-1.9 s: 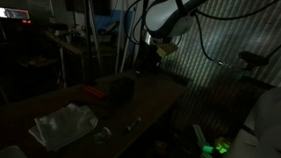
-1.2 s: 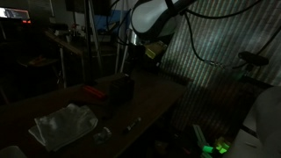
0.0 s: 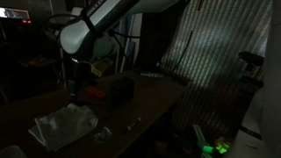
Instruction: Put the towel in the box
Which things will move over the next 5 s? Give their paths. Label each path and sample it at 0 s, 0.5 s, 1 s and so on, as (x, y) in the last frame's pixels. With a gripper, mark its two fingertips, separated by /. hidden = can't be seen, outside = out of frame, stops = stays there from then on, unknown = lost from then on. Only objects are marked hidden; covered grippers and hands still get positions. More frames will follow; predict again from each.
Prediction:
white towel: (63, 126) (63, 127) (61, 129) (62, 126) (70, 117) (87, 101) (105, 81) (116, 74) (119, 77) stops
black robot gripper: (72, 101)/(81, 95) (65, 120)/(73, 113) (55, 134)/(63, 129) (57, 131)/(60, 129) (65, 120)/(68, 118) (82, 102)/(84, 100) (102, 80)/(104, 79) (113, 72)/(115, 71) (116, 78)/(118, 77) (116, 84)/(118, 83) (115, 84)/(117, 83)

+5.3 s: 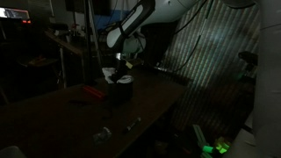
white towel: (118, 78) (118, 78) (118, 78) (119, 80) (120, 81) (120, 81) (120, 81) (121, 80) (121, 82) stops
black robot gripper: (114, 84)/(116, 83) (114, 83)/(118, 81) (114, 82)/(120, 78) (116, 76)/(122, 72) (117, 74)/(122, 72) (119, 75)/(121, 74) (119, 79)/(121, 79) (119, 86)/(121, 85) (119, 92)/(121, 91) (119, 93)/(121, 92) (119, 91)/(121, 90)

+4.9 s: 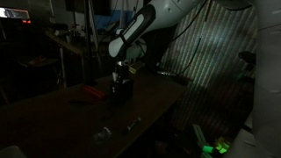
white towel: (121, 84) (121, 84) (121, 83) (121, 83) (121, 83) (121, 83) (121, 84) (121, 85) (121, 86) (121, 88) (120, 90)
black robot gripper: (119, 93)/(121, 92) (119, 86)/(121, 85) (120, 78)/(122, 77) (120, 69)/(122, 69) (116, 68)/(118, 67) (115, 70)/(117, 69) (117, 75)/(119, 74) (118, 80)/(121, 79) (118, 84)/(120, 84) (118, 90)/(120, 89) (118, 93)/(120, 92)

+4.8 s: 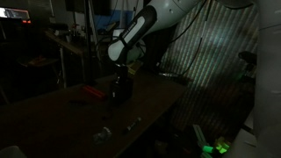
black robot gripper: (118, 93)/(120, 93) (118, 93)/(120, 92) (120, 86)/(123, 85) (123, 78)/(126, 77) (127, 69)/(130, 68) (124, 70)/(126, 69) (121, 73)/(123, 72) (118, 78)/(120, 77) (116, 82)/(118, 81) (116, 87)/(118, 86) (116, 91)/(119, 90)

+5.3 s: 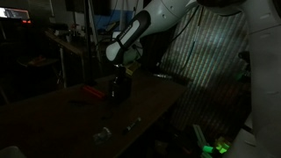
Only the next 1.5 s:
black robot gripper: (117, 93)/(119, 92) (117, 92)/(119, 91) (120, 82)/(122, 82) (123, 71)/(125, 70)

